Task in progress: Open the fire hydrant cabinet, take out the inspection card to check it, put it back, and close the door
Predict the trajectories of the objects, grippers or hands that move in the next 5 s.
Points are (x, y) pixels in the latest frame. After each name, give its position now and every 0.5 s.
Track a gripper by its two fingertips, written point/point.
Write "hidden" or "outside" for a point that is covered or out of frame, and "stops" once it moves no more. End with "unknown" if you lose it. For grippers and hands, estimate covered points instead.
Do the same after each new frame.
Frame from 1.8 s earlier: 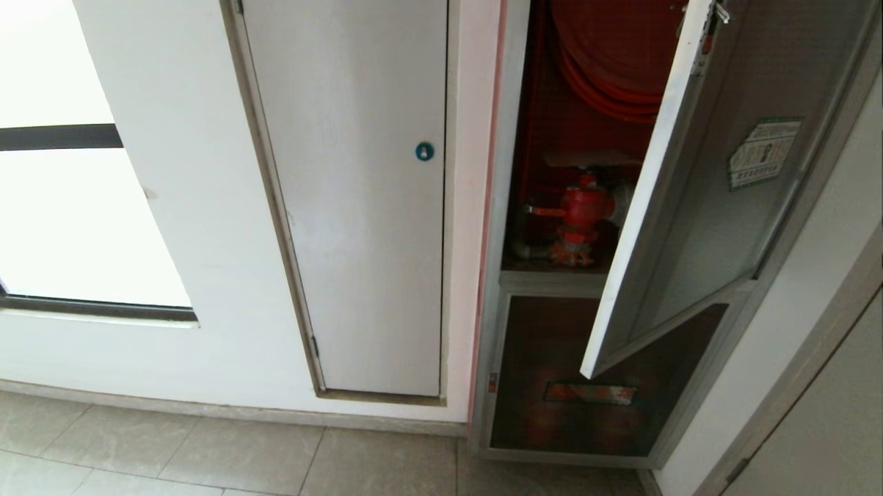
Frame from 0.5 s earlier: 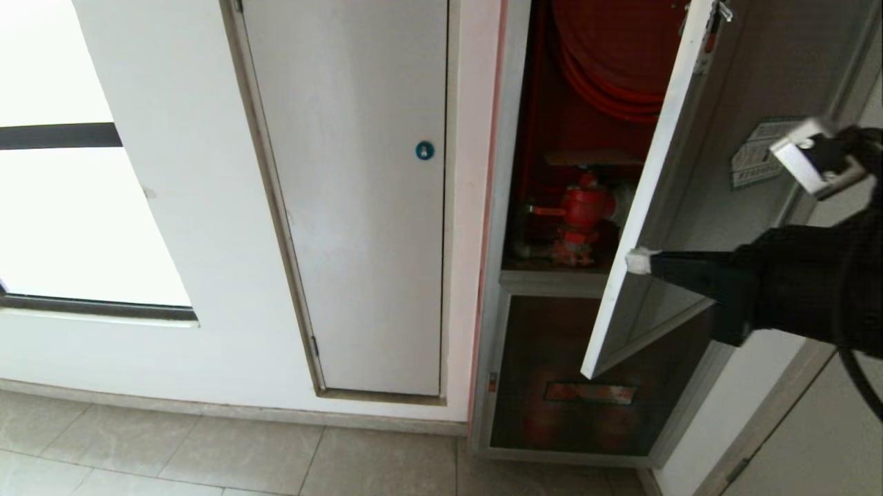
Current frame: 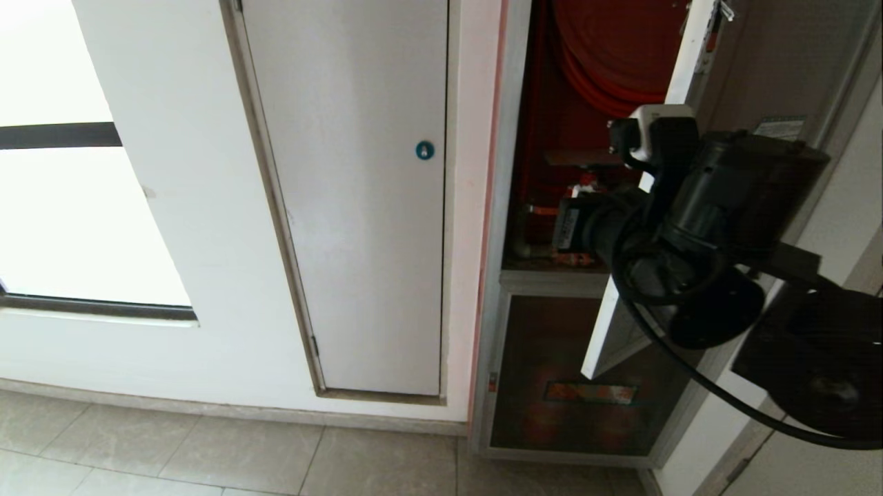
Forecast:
metal-framed glass cabinet door: (745, 138) (745, 138) (753, 139) (762, 141) (775, 144) (810, 159) (832, 201) (839, 225) (842, 221) (843, 216) (843, 213)
black gripper with white tips: (577, 187)/(578, 196) (595, 138)/(599, 145) (623, 124)/(627, 131) (651, 112)/(656, 119) (690, 100)/(695, 107) (792, 84)/(798, 92) outside outside outside outside outside

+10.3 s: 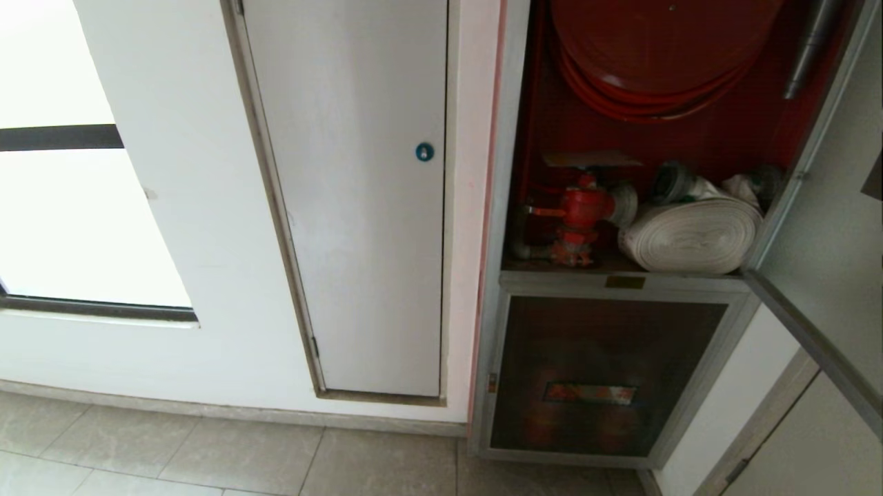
metal-framed glass cabinet door: (843, 211) (845, 219) (857, 266) (870, 329) hidden hidden hidden hidden hidden hidden hidden
laminated inspection card: (592, 158) (593, 163) (617, 171) (645, 185) (689, 208) (735, 233) (746, 238) (753, 242) stops

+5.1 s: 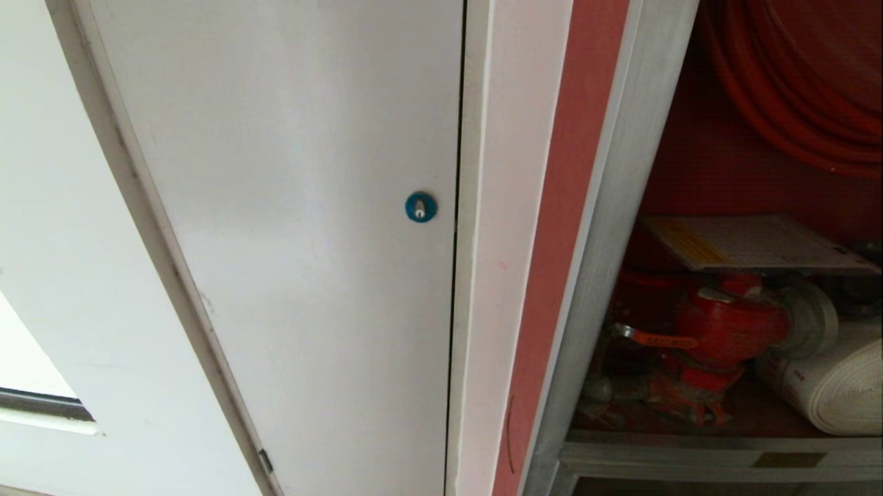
black gripper with white tips: outside outside outside outside outside outside outside outside outside (872, 385)/(869, 398) (829, 339)/(826, 352)

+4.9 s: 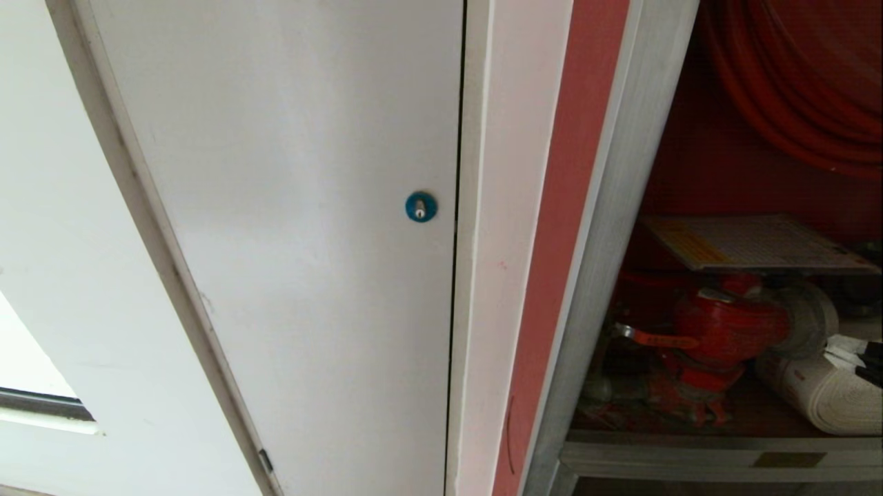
black gripper with white tips: (831, 340)/(826, 354) (821, 328)/(819, 341) (799, 311)/(798, 325) (762, 296)/(761, 308) (785, 276)/(783, 288) (787, 289)/(784, 302) (758, 291)/(758, 314) (740, 271)/(746, 327) (719, 249)/(731, 318) (698, 228)/(716, 308) (692, 218)/(709, 300)

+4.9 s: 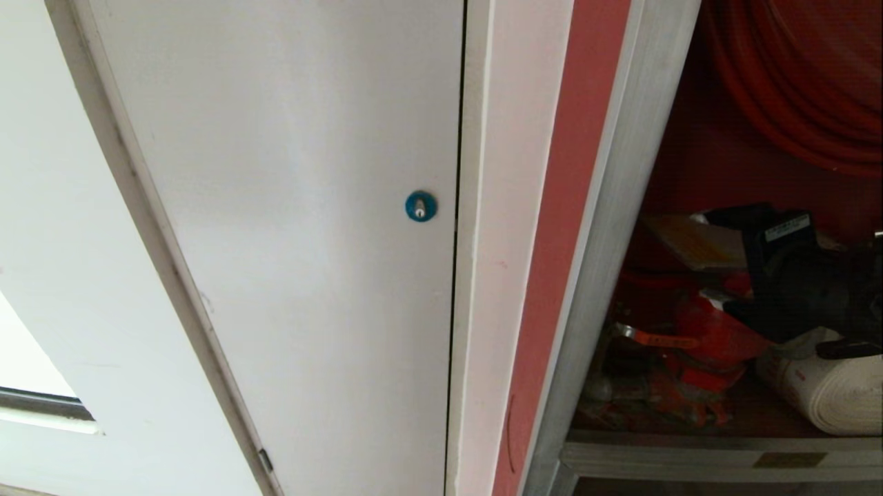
laminated inspection card: (753, 242) (753, 242) (756, 230) (762, 234) (776, 247) (793, 264) (835, 280) (845, 318) (839, 360) (824, 368) (775, 353)
black gripper with white tips: (693, 216)/(711, 302) (689, 229)/(702, 288) (698, 254)/(704, 265) (705, 252)/(711, 263) (733, 265)/(737, 276) (766, 281)/(769, 292) (859, 318)/(863, 329) outside outside outside outside

